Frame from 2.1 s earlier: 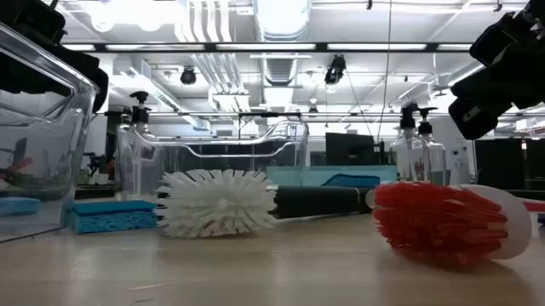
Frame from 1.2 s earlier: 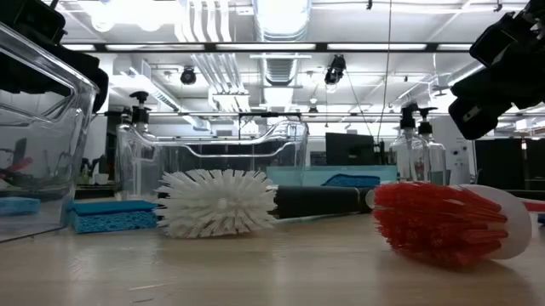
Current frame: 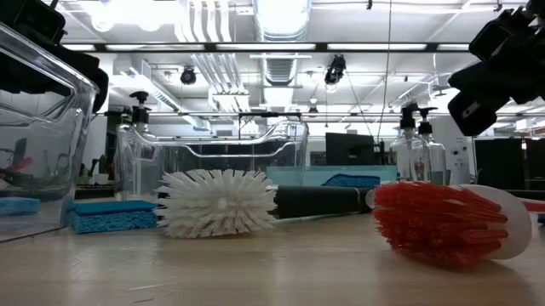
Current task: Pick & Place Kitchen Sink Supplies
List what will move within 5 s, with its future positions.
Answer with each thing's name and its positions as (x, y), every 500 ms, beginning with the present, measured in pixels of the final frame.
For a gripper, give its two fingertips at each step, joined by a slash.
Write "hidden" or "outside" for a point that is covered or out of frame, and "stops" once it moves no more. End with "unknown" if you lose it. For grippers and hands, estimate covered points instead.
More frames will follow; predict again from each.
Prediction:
robot's right gripper: (451, 78)/(449, 80) (439, 4)/(438, 5) (396, 58)/(399, 66) (407, 87)/(418, 88) (405, 115)/(419, 111) (414, 119)/(437, 116) (406, 119)/(428, 117) (404, 123)/(423, 122) (407, 123)/(418, 123) (412, 124)/(412, 124) (404, 135)/(406, 135)

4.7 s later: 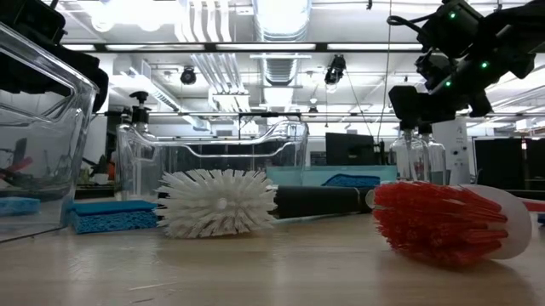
clear soap dispenser with black pump: (409, 149) (409, 149) (410, 149) (410, 149) (410, 149) (410, 149) (408, 148) (401, 139) (383, 122) (349, 120) (308, 133)
robot's right gripper: (411, 125)/(411, 125) (405, 141)/(413, 141) (397, 134)/(420, 132) (395, 123)/(417, 121) (396, 129)/(417, 128) (395, 130)/(413, 131) (398, 131)/(407, 131) (391, 123)/(400, 123) (380, 99)/(389, 99) (343, 88)/(350, 91) (299, 106)/(306, 108)

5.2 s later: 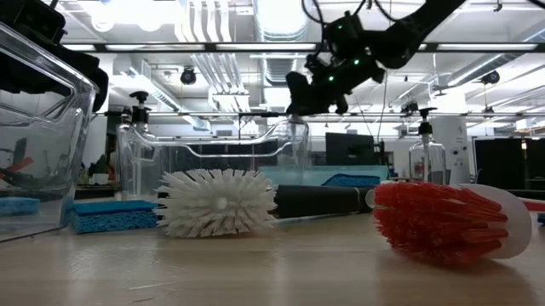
clear soap dispenser with black pump: (293, 139) (291, 149) stops
robot's right gripper: (288, 113)/(295, 115) (284, 127)/(290, 129) (284, 129)/(292, 132) (285, 122)/(295, 125) (299, 102)/(309, 107) (328, 95)/(337, 101) (349, 94)/(357, 104) (359, 110)/(368, 120) (380, 114)/(391, 120) (408, 116)/(422, 121) (417, 112)/(431, 113)

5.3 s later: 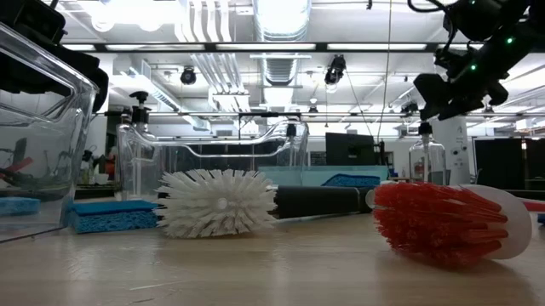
clear soap dispenser with black pump: (427, 150) (427, 150) (427, 150) (427, 150) (427, 150) (424, 144) (392, 117) (361, 110) (338, 133) (329, 146) (329, 148)
robot's right gripper: (423, 119)/(439, 119) (414, 120)/(437, 118) (420, 130)/(443, 125) (418, 131)/(442, 129) (417, 138)/(436, 134) (418, 132)/(427, 130) (401, 98)/(409, 99) (361, 74)/(367, 78) (337, 108)/(344, 110) (323, 128)/(330, 128) (323, 132)/(331, 132)

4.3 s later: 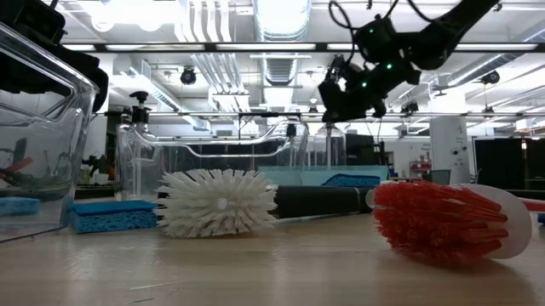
robot's right gripper: (324, 122)/(331, 122) (323, 132)/(331, 132) (322, 132)/(333, 132) (322, 113)/(334, 114) (295, 71)/(301, 78) (289, 58)/(294, 67) (270, 60)/(272, 68) (269, 74)/(272, 82) (331, 100)/(331, 105) (383, 131)/(379, 135) (413, 160)/(406, 161)

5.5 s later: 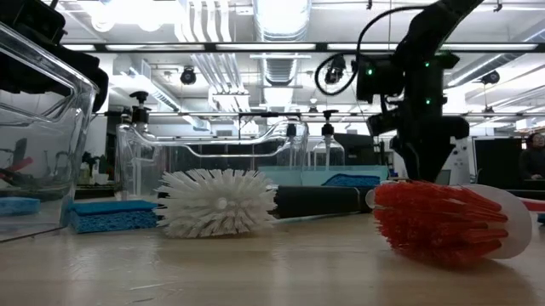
white dish brush with black handle: hidden hidden (409, 162) (368, 113) (294, 61) (260, 92) (233, 123) (230, 151) (218, 172) stops
clear plastic bin: (213, 166) (213, 166) (213, 166) (213, 166) (213, 166) (213, 166) (215, 166) (225, 166) stops
robot's right gripper: (424, 192)/(415, 191) (425, 209)/(418, 208) (394, 174)/(391, 174) (351, 120)/(351, 123) (271, 38)/(273, 45) (229, 73)/(232, 79) (216, 123)/(219, 128) (218, 142)/(223, 147) (229, 92)/(231, 104) (322, 73)/(312, 88) (353, 101)/(332, 115)

